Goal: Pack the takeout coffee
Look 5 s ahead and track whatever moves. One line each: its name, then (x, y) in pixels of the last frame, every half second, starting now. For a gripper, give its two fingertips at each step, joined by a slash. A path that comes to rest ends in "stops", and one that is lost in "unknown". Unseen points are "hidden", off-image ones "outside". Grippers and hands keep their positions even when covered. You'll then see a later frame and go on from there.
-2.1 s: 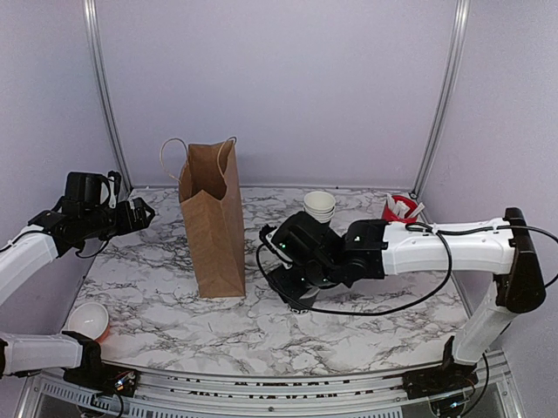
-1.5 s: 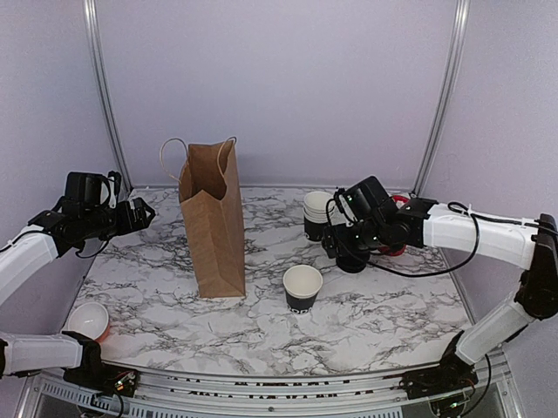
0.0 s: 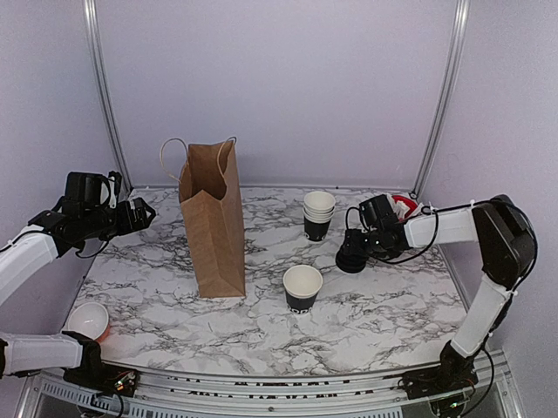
black plastic lid: (350, 256) (350, 255) (345, 236) (316, 243) (303, 267) (302, 271) (301, 272) (301, 274) stops
brown paper bag: (214, 221) (214, 221) (214, 221) (214, 221) (214, 221) (213, 219) (213, 210) (218, 199) stops
robot's left gripper: (126, 223)/(154, 213) (126, 223)/(154, 213) (126, 223)/(154, 213) (128, 224)/(155, 213) (149, 259)/(170, 248) (200, 307)/(226, 305) (207, 275)/(232, 261) (219, 265)/(244, 252) (235, 283)/(260, 273) (242, 281)/(268, 272) (247, 283)/(272, 274)
robot's right gripper: (345, 245)/(367, 247) (345, 244)/(366, 246) (337, 230)/(359, 231) (304, 240)/(328, 233) (296, 276)/(318, 260) (293, 275)/(316, 258) (293, 276)/(315, 258) (290, 279)/(312, 260) (290, 283)/(312, 263) (291, 279)/(314, 259) (288, 283)/(312, 263)

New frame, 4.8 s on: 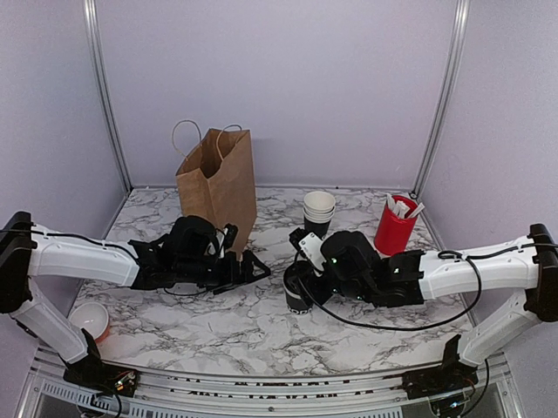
robot's left gripper: (244, 282)/(270, 273) (251, 286)/(277, 277) (256, 284)/(281, 276) (258, 284)/(281, 276) (262, 283)/(284, 276) (263, 284)/(285, 277) (264, 287)/(285, 282) (266, 287)/(285, 282) (267, 287)/(286, 282) (267, 287)/(286, 282) (270, 280)/(290, 275)
robot's right gripper: (289, 282)/(312, 262) (289, 286)/(312, 267) (289, 290)/(318, 267) (291, 270)/(319, 252) (320, 270)/(335, 264) (324, 272)/(337, 268) (322, 275)/(334, 271) (322, 277)/(333, 274) (322, 279)/(333, 276) (325, 271)/(338, 267) (322, 268)/(336, 264)

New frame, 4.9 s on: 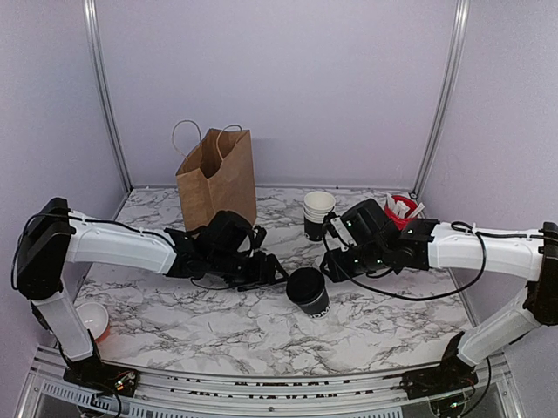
black paper coffee cup: (309, 293) (310, 294) (306, 293) (302, 293) (297, 295) (298, 296) (301, 300) (306, 305) (303, 301) stops
black plastic lid: (305, 285) (307, 290) (300, 289) (291, 293) (284, 302) (284, 303) (290, 307) (296, 312) (292, 309) (288, 307) (286, 308)
robot's left gripper: (267, 284)/(287, 279) (272, 277)/(292, 274) (270, 283)/(290, 280) (276, 283)/(297, 281) (275, 281)/(296, 279) (249, 288)/(270, 285) (251, 298)/(271, 297) (254, 299)/(274, 299) (255, 296)/(277, 300) (264, 305)/(287, 316) (269, 305)/(297, 320)
robot's right gripper: (322, 268)/(336, 264) (338, 267)/(355, 262) (320, 274)/(345, 263) (317, 288)/(339, 280) (322, 286)/(346, 278) (297, 287)/(322, 271) (307, 279)/(326, 273) (307, 285)/(336, 278) (314, 283)/(344, 284) (312, 281)/(337, 274) (300, 282)/(325, 279)

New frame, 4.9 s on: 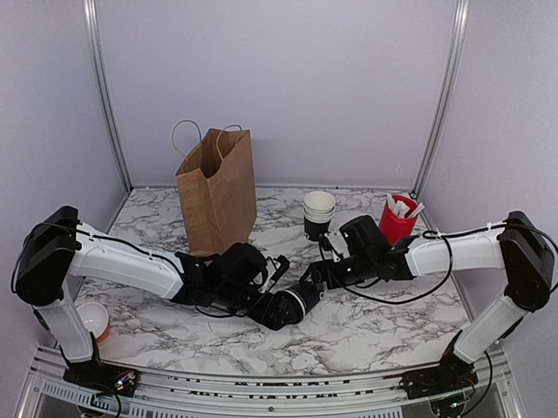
black paper coffee cup: (300, 300) (294, 304) (295, 293) (296, 290) (294, 290) (292, 288) (287, 277) (275, 259) (269, 255) (269, 258) (269, 266)
black plastic lid: (287, 307) (280, 313) (279, 292) (278, 286) (276, 285) (275, 283) (276, 269) (266, 245) (260, 240) (260, 244) (259, 252)
robot's left gripper: (268, 305)/(296, 319) (260, 307)/(288, 324) (243, 286)/(272, 298) (244, 285)/(272, 296) (239, 283)/(267, 290) (238, 286)/(265, 289) (239, 279)/(263, 268) (241, 269)/(251, 242) (244, 255)/(242, 226) (248, 261)/(248, 239) (248, 264)/(250, 252)
robot's right gripper: (301, 282)/(325, 278) (290, 291)/(316, 292) (291, 296)/(317, 298) (298, 298)/(326, 288) (290, 300)/(307, 275) (286, 303)/(297, 279) (283, 293)/(297, 271) (261, 269)/(279, 248) (255, 266)/(275, 245) (256, 269)/(275, 248) (257, 278)/(275, 255)

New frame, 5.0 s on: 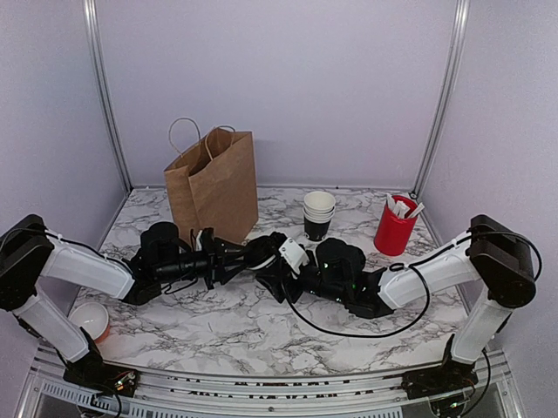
black paper coffee cup: (269, 266) (268, 274) stops
black plastic lid: (259, 252) (262, 260) (263, 264) stops
robot's left gripper: (248, 264)/(250, 252) (249, 268)/(251, 259) (251, 269)/(254, 262) (249, 269)/(255, 263) (246, 272)/(257, 264) (240, 269)/(254, 261) (240, 258)/(245, 256) (249, 241)/(251, 240) (260, 260)/(262, 260) stops
robot's right gripper: (257, 277)/(275, 255) (255, 286)/(275, 261) (255, 292)/(276, 265) (266, 303)/(287, 277) (277, 297)/(300, 273) (268, 263)/(291, 247) (266, 263)/(271, 260) (268, 264)/(271, 263) (268, 264)/(271, 263) (274, 253)/(281, 250) (286, 274)/(293, 272)

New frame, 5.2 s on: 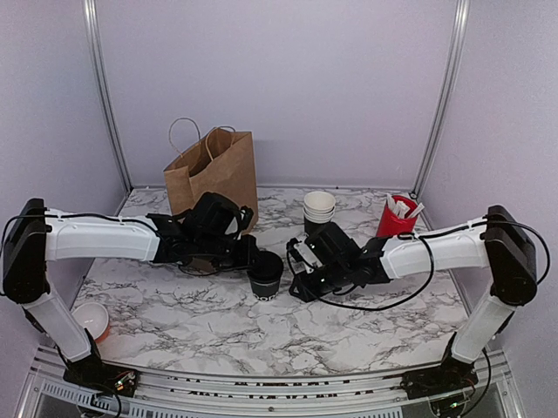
robot's left gripper: (262, 263)/(265, 262) (264, 262)/(266, 262) (265, 261)/(267, 260) (254, 246)/(257, 245) (231, 258)/(235, 258) (241, 267)/(244, 267) (239, 261)/(242, 260) (251, 267)/(254, 266) (250, 264)/(255, 263) (262, 262)/(268, 262) (258, 305)/(262, 306)
robot's right gripper: (291, 291)/(298, 288) (283, 258)/(292, 256) (282, 265)/(291, 263) (281, 265)/(294, 262) (261, 261)/(277, 254) (260, 263)/(276, 256) (261, 263)/(277, 256) (261, 263)/(278, 256) (262, 262)/(279, 255) (273, 255)/(289, 249) (274, 259)/(290, 253)

